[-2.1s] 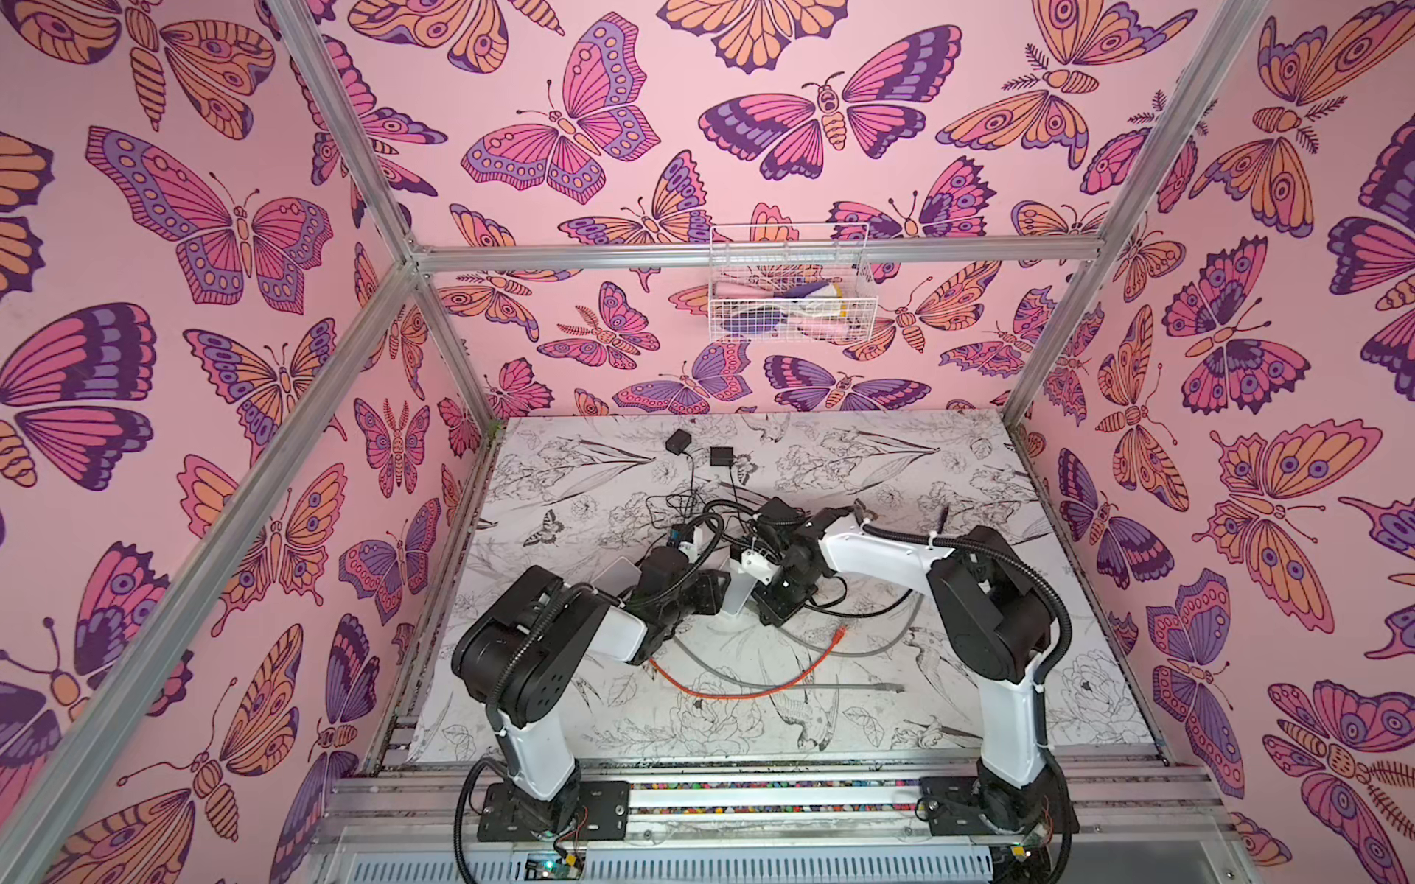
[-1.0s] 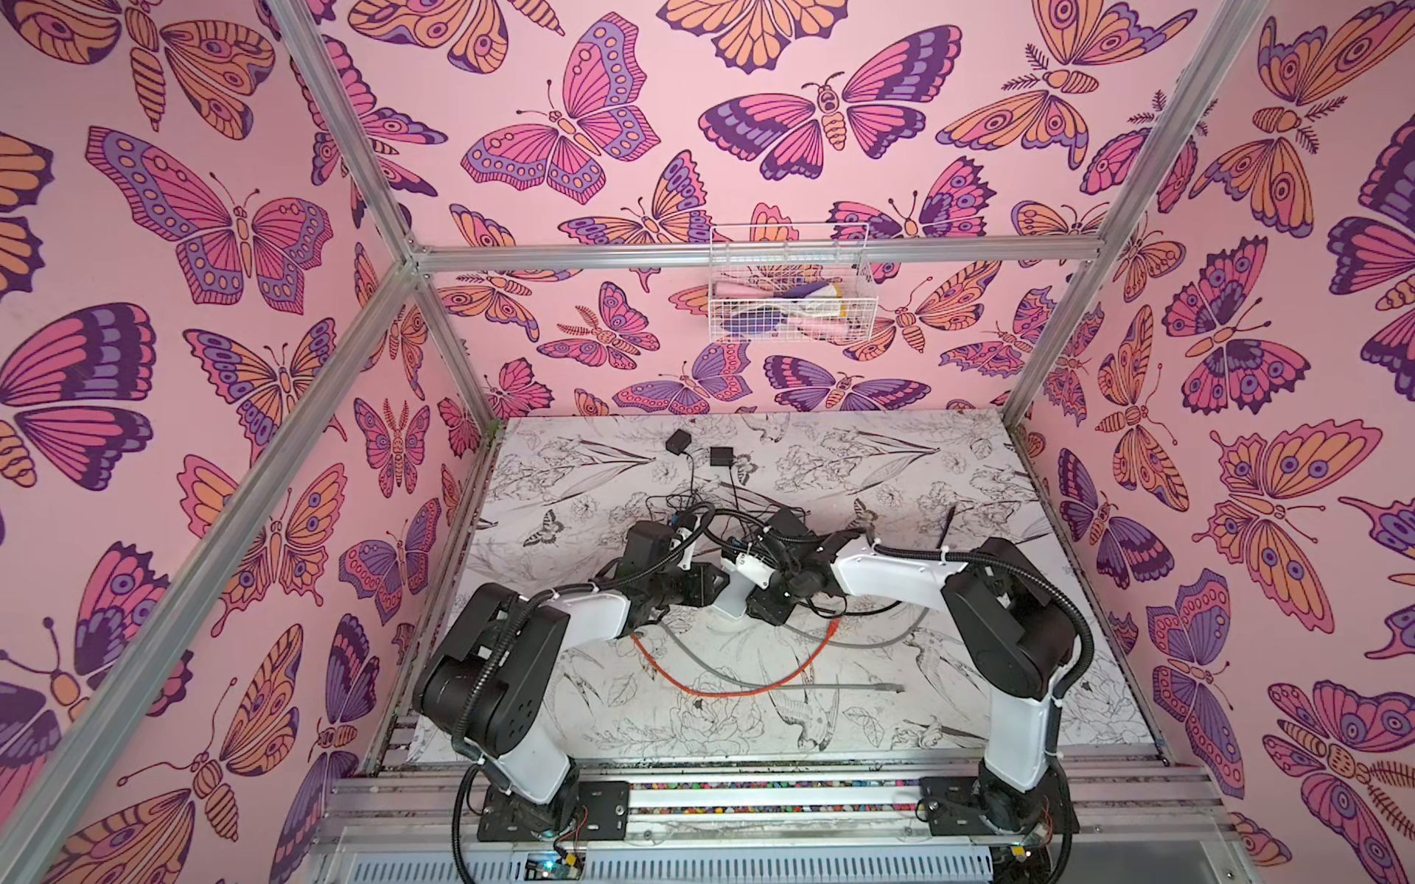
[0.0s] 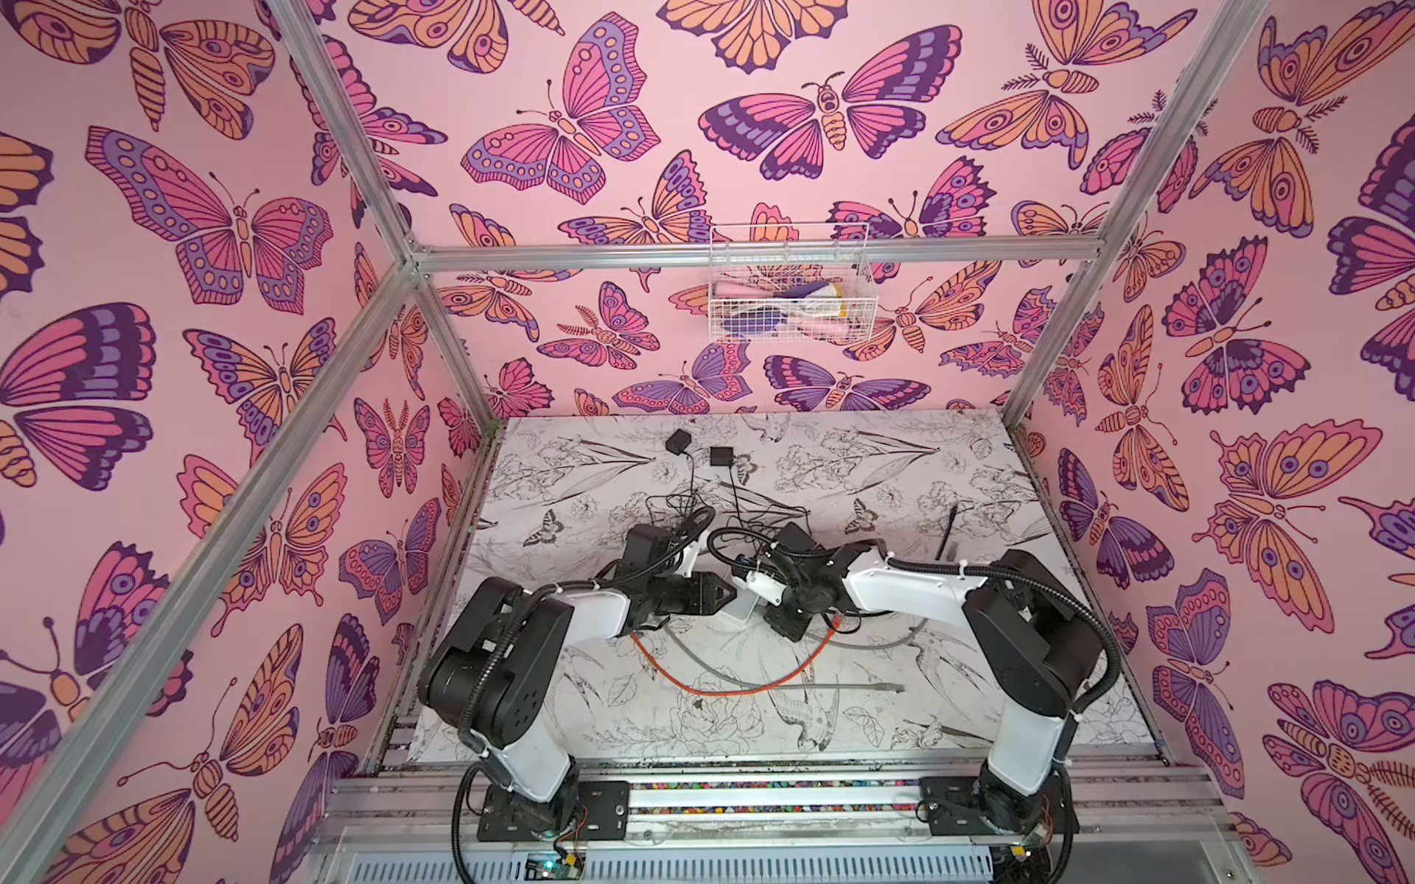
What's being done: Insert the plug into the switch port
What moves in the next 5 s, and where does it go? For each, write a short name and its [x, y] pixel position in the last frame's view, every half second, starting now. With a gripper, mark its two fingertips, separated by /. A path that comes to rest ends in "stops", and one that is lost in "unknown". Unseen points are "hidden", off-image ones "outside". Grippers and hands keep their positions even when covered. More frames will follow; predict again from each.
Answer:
white network switch: [741, 601] [741, 599] [732, 600] [733, 597] [737, 592] [738, 591] [738, 588] [734, 579] [729, 562] [726, 554] [725, 551]
black ethernet cable: [880, 612] [880, 612] [878, 610] [879, 613] [882, 619] [882, 619] [883, 615] [878, 590] [861, 539] [853, 532] [851, 533]
grey ethernet cable: [869, 645] [869, 645] [867, 641] [867, 641] [869, 641] [869, 641] [869, 639] [868, 628] [867, 608] [867, 593] [867, 590]
robot's left gripper: [722, 595]/[736, 596] [733, 590]/[745, 591] [702, 589]/[717, 588] [714, 588]/[729, 588] [719, 581]/[734, 583] [721, 579]/[735, 581] [721, 579]/[735, 580] [709, 576]/[726, 576] [709, 575]/[726, 575] [702, 562]/[723, 562] [680, 533]/[704, 536]
robot's right gripper: [771, 621]/[773, 617] [769, 620]/[772, 616] [762, 616]/[765, 612] [763, 616]/[765, 612] [762, 615]/[764, 611] [762, 615]/[764, 611] [762, 614]/[764, 611] [761, 598]/[764, 594] [761, 571]/[764, 567] [755, 572]/[764, 557] [767, 541]/[780, 523]

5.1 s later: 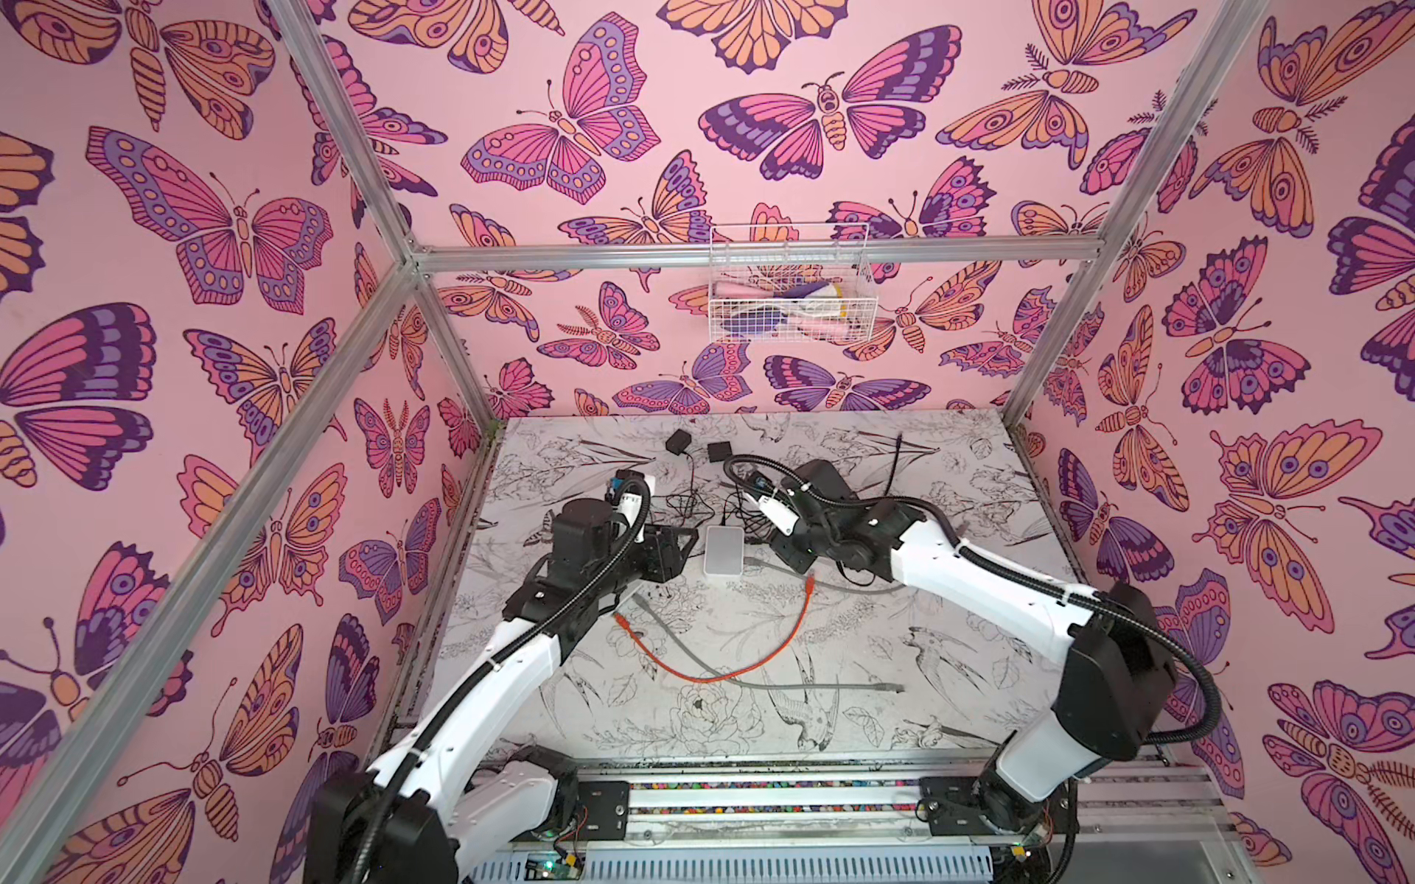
robot's left gripper: [671, 531]/[697, 534] [625, 534]/[656, 536] [597, 544]/[631, 544] [579, 557]/[614, 557] [571, 581]/[605, 581] [570, 585]/[604, 585] [558, 608]/[592, 608] [558, 605]/[592, 604] [557, 599]/[591, 597] [546, 590]/[579, 585] [540, 581]/[575, 574]
robot's right gripper: [772, 539]/[787, 521] [812, 523]/[835, 504] [883, 532]/[913, 518] [954, 560]/[993, 557] [951, 596]/[992, 595] [943, 594]/[994, 595] [950, 594]/[1006, 599] [946, 590]/[1001, 594] [937, 577]/[997, 582] [954, 564]/[1019, 577] [942, 562]/[1003, 572]

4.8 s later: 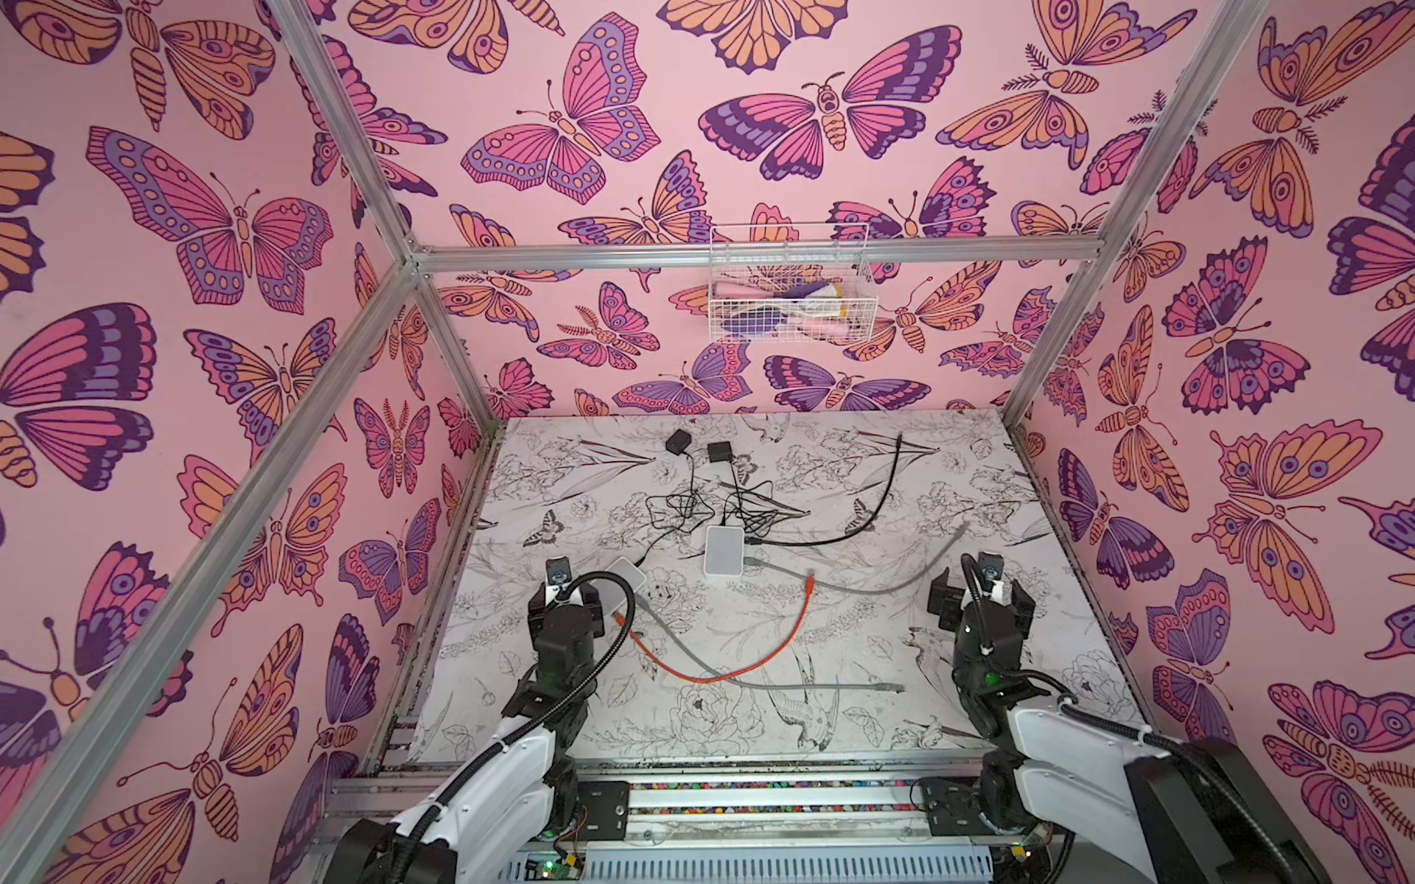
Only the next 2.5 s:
robot's left gripper: [543, 585]/[577, 579] [532, 578]/[566, 569] [532, 570]/[566, 560] [549, 567]/[593, 563] [556, 550]/[611, 550] [552, 538]/[605, 537]
robot's right gripper: [949, 571]/[1012, 583] [942, 550]/[1003, 562] [945, 547]/[1005, 560] [920, 549]/[979, 552] [930, 522]/[987, 529] [928, 530]/[984, 537]

